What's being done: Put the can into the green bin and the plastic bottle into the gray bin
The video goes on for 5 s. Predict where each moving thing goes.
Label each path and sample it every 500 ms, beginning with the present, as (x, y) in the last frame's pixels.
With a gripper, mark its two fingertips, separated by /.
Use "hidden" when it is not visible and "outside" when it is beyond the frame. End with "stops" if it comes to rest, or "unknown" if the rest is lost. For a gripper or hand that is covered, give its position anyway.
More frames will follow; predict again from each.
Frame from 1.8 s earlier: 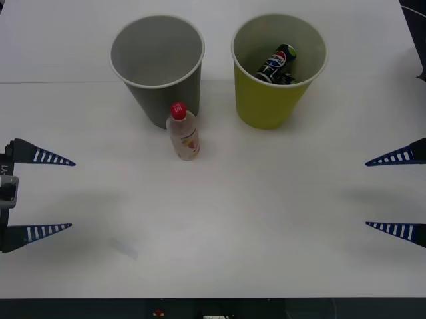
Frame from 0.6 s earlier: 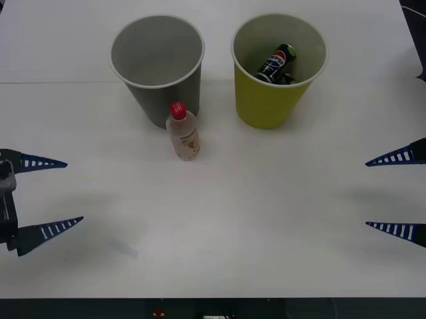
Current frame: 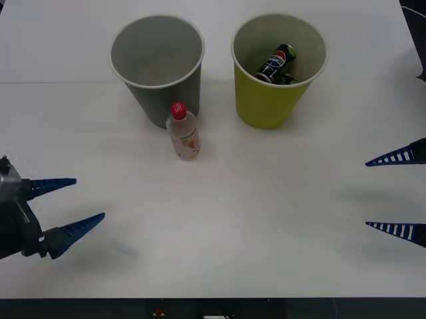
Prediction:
robot's left gripper: (100, 216)/(74, 183) (119, 220)/(89, 197) (133, 221)/(103, 197) (148, 224)/(118, 197) (159, 224)/(130, 198) (159, 207)/(127, 188) (163, 192)/(129, 180) (178, 178)/(143, 168) (196, 165)/(162, 156) (205, 150)/(171, 143) (209, 138)/(175, 133)

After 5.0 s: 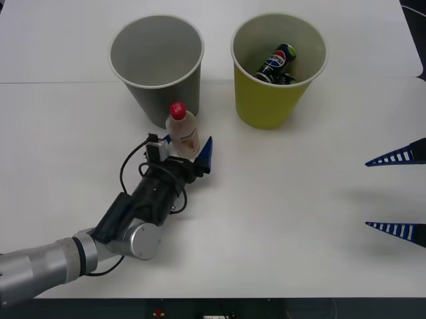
clear plastic bottle with red cap: (184, 134) (184, 133) (187, 132) (189, 134) (187, 147) (172, 157) (146, 146) (120, 121) (97, 93) (84, 61) (82, 29)
robot's left gripper: (209, 138)/(175, 133) (211, 131)/(176, 128) (199, 129)/(188, 128) (202, 131)/(194, 130) (201, 148)/(193, 145) (190, 165)/(183, 161) (164, 158)/(157, 153) (148, 134)/(143, 131) (107, 114)/(105, 111) (102, 89)/(97, 88) (93, 55)/(87, 54)

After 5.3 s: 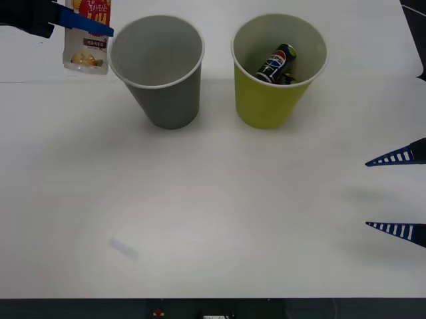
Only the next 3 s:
clear plastic bottle with red cap: (90, 13) (124, 7) (145, 20) (179, 60) (163, 83) (163, 87) (165, 87)
robot's left gripper: (101, 35)/(94, 34) (131, 19)/(123, 18) (148, 21)/(140, 19) (162, 28)/(135, 16) (146, 45)/(120, 25) (118, 93)/(102, 60) (96, 152)/(91, 106)

